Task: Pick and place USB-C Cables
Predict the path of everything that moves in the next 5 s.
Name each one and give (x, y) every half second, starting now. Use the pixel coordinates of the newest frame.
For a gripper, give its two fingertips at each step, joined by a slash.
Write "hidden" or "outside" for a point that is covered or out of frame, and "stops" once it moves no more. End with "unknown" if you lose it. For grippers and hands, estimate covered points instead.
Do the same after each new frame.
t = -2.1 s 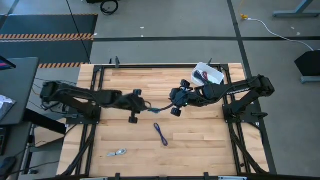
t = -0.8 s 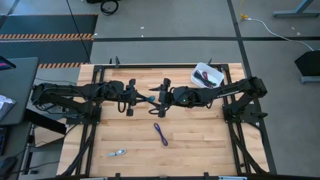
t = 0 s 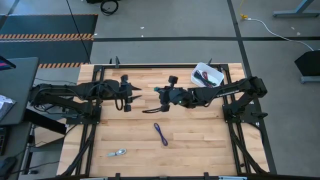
green coiled cable: (159, 91) hidden hidden (210, 78) (209, 78) (208, 78) (209, 79) stops
robot's left gripper: (141, 90)/(142, 96) (139, 95)/(139, 101) (139, 104)/(138, 110) (138, 108)/(138, 115) (138, 110)/(137, 116) (138, 110)/(137, 116) (138, 110)/(137, 116) (138, 110)/(138, 116) (138, 110)/(138, 116) (138, 110)/(137, 116) (132, 110)/(132, 116)
robot's right gripper: (156, 89)/(157, 88) (185, 73)/(186, 72) (203, 71)/(203, 71) (207, 72)/(207, 72) (205, 72)/(208, 69) (203, 72)/(208, 68) (201, 76)/(204, 71) (203, 74)/(204, 74) (207, 76)/(207, 76) (204, 78)/(207, 74) (194, 86)/(197, 81)

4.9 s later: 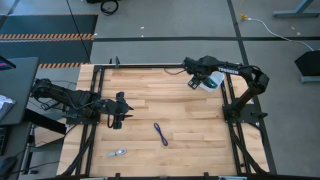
purple coiled cable: (161, 134) (161, 134) (161, 134) (160, 134) (159, 134) (159, 134) (155, 136) (161, 128) (172, 107) hidden hidden
robot's left gripper: (133, 110)/(133, 116) (130, 112)/(131, 117) (128, 124)/(128, 130) (122, 131)/(123, 137) (121, 134)/(121, 139) (121, 134)/(121, 140) (121, 134)/(121, 139) (121, 134)/(121, 139) (121, 134)/(121, 139) stops
robot's right gripper: (197, 81)/(201, 77) (177, 110)/(180, 106) (167, 134)/(169, 129) (164, 139)/(166, 134) (161, 140)/(162, 134) (161, 143)/(162, 137) (160, 144)/(161, 138) (168, 131)/(168, 131) (182, 108)/(182, 107) (187, 88)/(187, 88) (204, 82)/(204, 82)

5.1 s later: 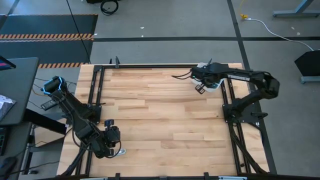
white coiled cable: (117, 152) (117, 152) (117, 152) (117, 152) (117, 152) (117, 152) (123, 146) (131, 138) (139, 130) (146, 121) (150, 116)
robot's left gripper: (120, 136)/(120, 142) (120, 136)/(120, 142) (121, 136)/(121, 142) (116, 146)/(116, 152) (114, 149)/(115, 154) (115, 151)/(116, 157) (117, 149)/(118, 154) (121, 147)/(121, 149) (140, 129)/(140, 131) (149, 116)/(149, 118) (153, 116)/(153, 118)
robot's right gripper: (207, 83)/(208, 82) (215, 84)/(215, 83) (213, 83)/(215, 81) (205, 85)/(210, 81) (183, 93)/(186, 87) (177, 108)/(178, 101) (175, 118)/(176, 111) (172, 121)/(173, 113) (165, 121)/(164, 113) (161, 120)/(160, 112) (156, 121)/(156, 113)

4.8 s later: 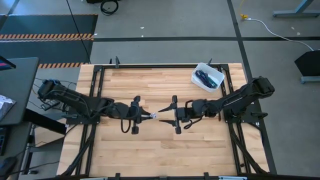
white coiled cable: (150, 116) (151, 117) (151, 114) hidden hidden hidden (211, 81) hidden hidden hidden hidden
robot's left gripper: (152, 116)/(152, 118) (153, 116)/(153, 118) (152, 114)/(152, 118) (142, 110)/(142, 115) (140, 118)/(140, 123) stops
robot's right gripper: (159, 121)/(158, 112) (150, 121)/(150, 113) (150, 115)/(150, 113) (167, 93)/(168, 92) (191, 76)/(192, 75) (202, 73)/(203, 72) (206, 77)/(208, 75) (200, 76)/(205, 71) (184, 84)/(188, 78) (191, 83)/(195, 78) (198, 83)/(201, 79)

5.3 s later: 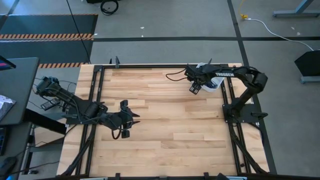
green coiled cable: (209, 80) (209, 80) (209, 81) (207, 82) hidden hidden hidden (165, 106) stops
purple coiled cable: (206, 80) (205, 81) (205, 81) (203, 83) hidden hidden hidden (163, 110) stops
white plastic container: (207, 77) (207, 77) (207, 78) (204, 81) (192, 92) (179, 102) (171, 105) (163, 108) stops
robot's left gripper: (140, 116)/(140, 121) (137, 121)/(137, 125) (135, 124)/(136, 129) (132, 129)/(132, 134) (132, 129)/(132, 134) (132, 128)/(132, 133) (131, 130)/(131, 135) (130, 131)/(130, 136) (130, 131)/(130, 136) (130, 131)/(130, 136) (133, 124)/(133, 129)
robot's right gripper: (197, 85)/(200, 81) (199, 87)/(202, 84) (199, 87)/(200, 85) (197, 88)/(198, 88) (188, 97)/(188, 97) (177, 111)/(177, 111) (161, 119)/(161, 119) (162, 119)/(162, 119) (162, 119)/(162, 119) (162, 121)/(162, 118) (160, 120)/(160, 117)

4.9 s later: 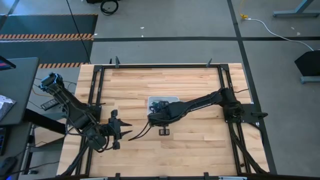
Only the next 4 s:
robot's left gripper: (132, 126)/(132, 131) (143, 115)/(143, 120) (150, 109)/(150, 113) (151, 106)/(151, 106) (149, 104)/(149, 104) (137, 102)/(137, 102) (128, 105)/(128, 105) stops
robot's right gripper: (160, 121)/(160, 118) (165, 116)/(165, 112) (170, 108)/(170, 104) (180, 105)/(180, 105) (189, 106)/(189, 106) (195, 107)/(195, 107) (195, 110)/(195, 110) stops

